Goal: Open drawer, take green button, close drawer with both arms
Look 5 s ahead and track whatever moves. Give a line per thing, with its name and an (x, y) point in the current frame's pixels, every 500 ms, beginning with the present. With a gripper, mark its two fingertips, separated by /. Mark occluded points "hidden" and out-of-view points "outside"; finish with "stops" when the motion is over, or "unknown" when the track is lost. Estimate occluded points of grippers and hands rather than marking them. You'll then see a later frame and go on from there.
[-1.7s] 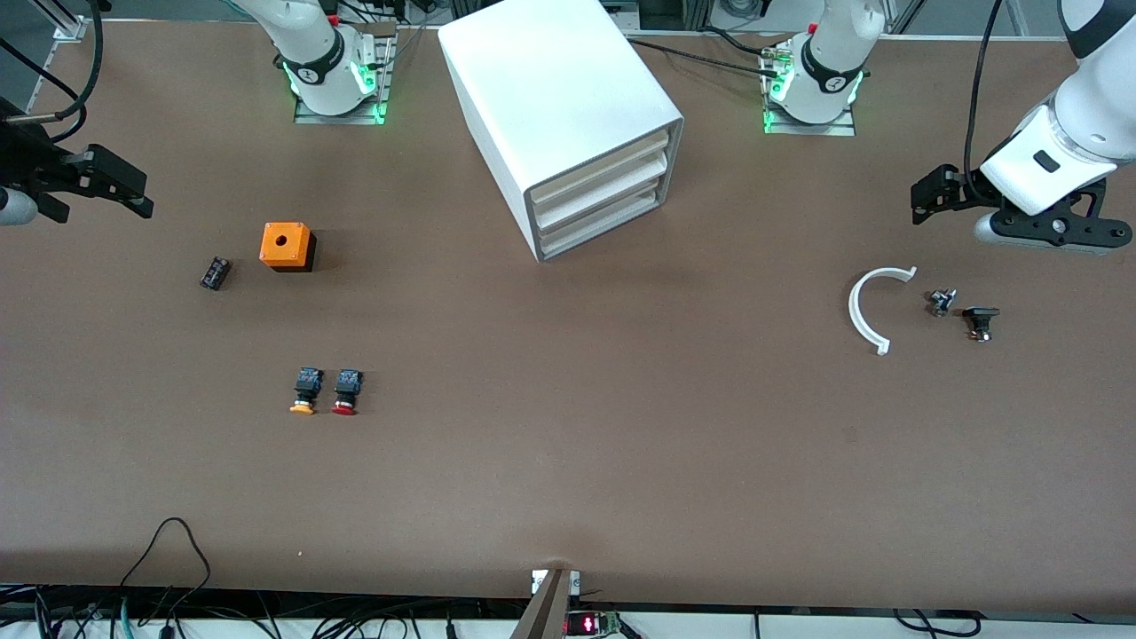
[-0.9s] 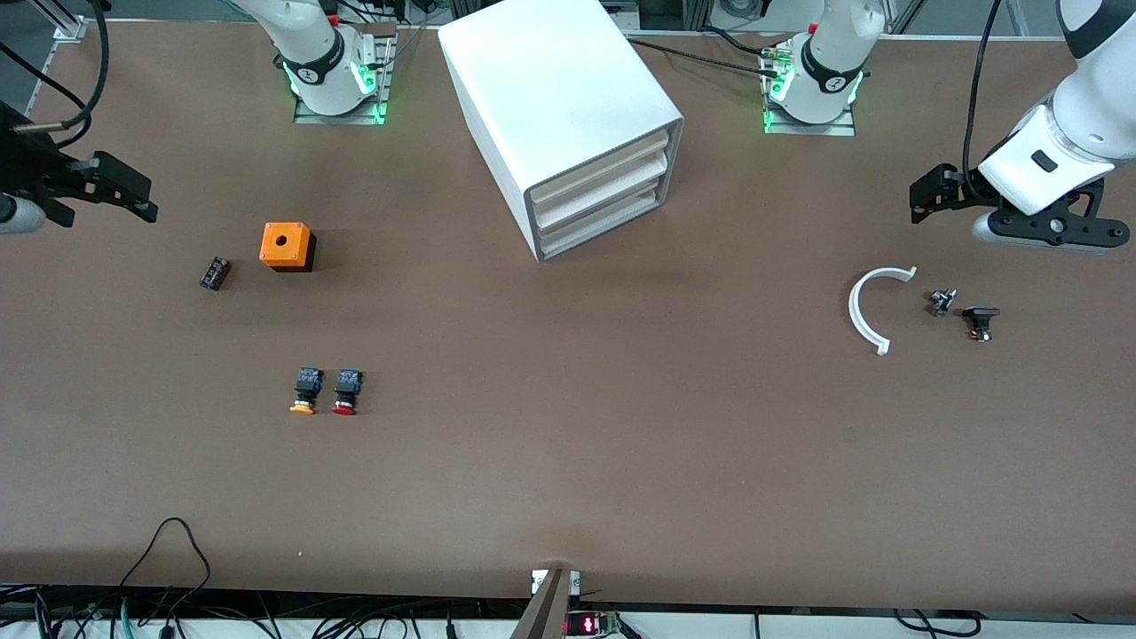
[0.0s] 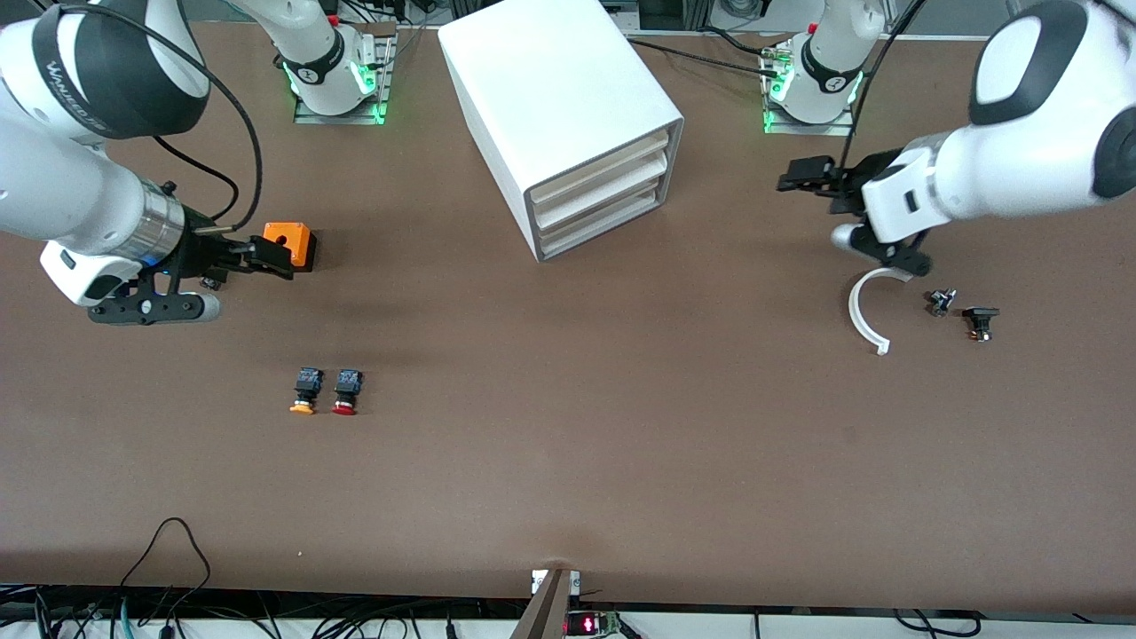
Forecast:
white drawer: (566, 163) (566, 163) (566, 163) (566, 163) (566, 163) (566, 163) (568, 166) (587, 196) (607, 229) stops
green push button: hidden hidden hidden hidden hidden hidden (589, 213) (607, 242) (628, 277) stops
robot's left gripper: (784, 184)/(832, 205) (711, 204)/(738, 232) (668, 214)/(681, 244) (658, 206)/(663, 232) (640, 193)/(643, 214) (625, 186)/(626, 203) (623, 191)/(624, 195) (643, 229)/(643, 234) (671, 271)/(672, 276) (687, 271)/(693, 295) (732, 273)/(751, 298)
robot's right gripper: (224, 275)/(286, 273) (269, 303)/(329, 298) (275, 307)/(335, 302) (286, 307)/(344, 301) (320, 296)/(375, 297) (365, 269)/(420, 293) (403, 265)/(446, 307) (449, 268)/(479, 319) (516, 265)/(541, 315) (577, 263)/(602, 307) (608, 269)/(631, 310)

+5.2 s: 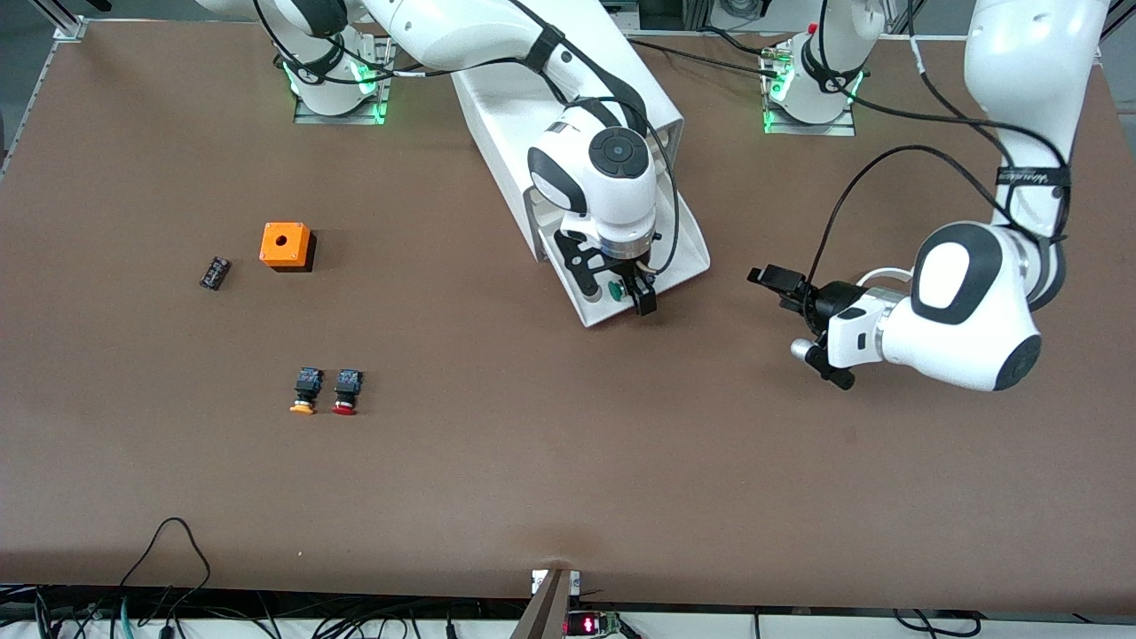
white drawer: (609, 233) (609, 233) (612, 238) (612, 238) (612, 238) (612, 238) (612, 238) (612, 238) (599, 217) (582, 189) (570, 168)
green push button: (630, 282) (631, 285) (636, 295) (627, 296) (599, 305) (534, 315) (434, 350) (384, 379) (382, 393) stops
robot's left gripper: (752, 275)/(781, 299) (826, 285)/(876, 312) (851, 297)/(909, 326) (843, 304)/(906, 323) (806, 331)/(867, 335) (720, 343)/(771, 335) (681, 343)/(724, 328) (650, 321)/(691, 306) (628, 298)/(669, 284) (608, 266)/(649, 252) (596, 248)/(638, 233)
robot's right gripper: (618, 271)/(640, 310) (624, 275)/(643, 311) (632, 287)/(641, 303) (624, 285)/(632, 302) (600, 296)/(609, 315) (535, 301)/(553, 315) (421, 331)/(445, 335) (359, 386)/(381, 386) (371, 395)/(391, 396) (368, 399)/(388, 401) (342, 406)/(389, 409)

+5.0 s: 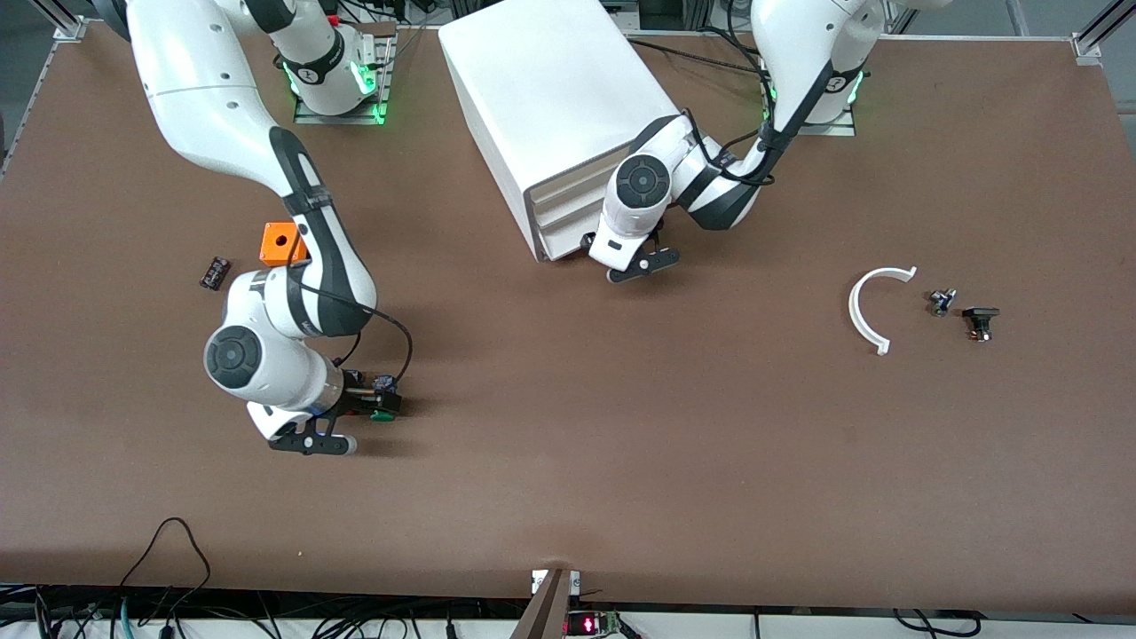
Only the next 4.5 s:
robot's left gripper: (596, 248)/(638, 234) (595, 238)/(636, 220) (588, 226)/(628, 209) (587, 224)/(629, 207) (617, 251)/(664, 236) (660, 269)/(716, 260) (747, 270)/(812, 277) (895, 254)/(964, 268) (922, 242)/(992, 252) (920, 233)/(990, 242)
robot's right gripper: (344, 405)/(390, 409) (265, 405)/(319, 407) (146, 322)/(212, 327) (75, 237)/(150, 241) (65, 207)/(142, 210) (54, 205)/(132, 210) (62, 217)/(139, 222) (58, 215)/(136, 219) (98, 244)/(170, 248) (95, 241)/(167, 245)

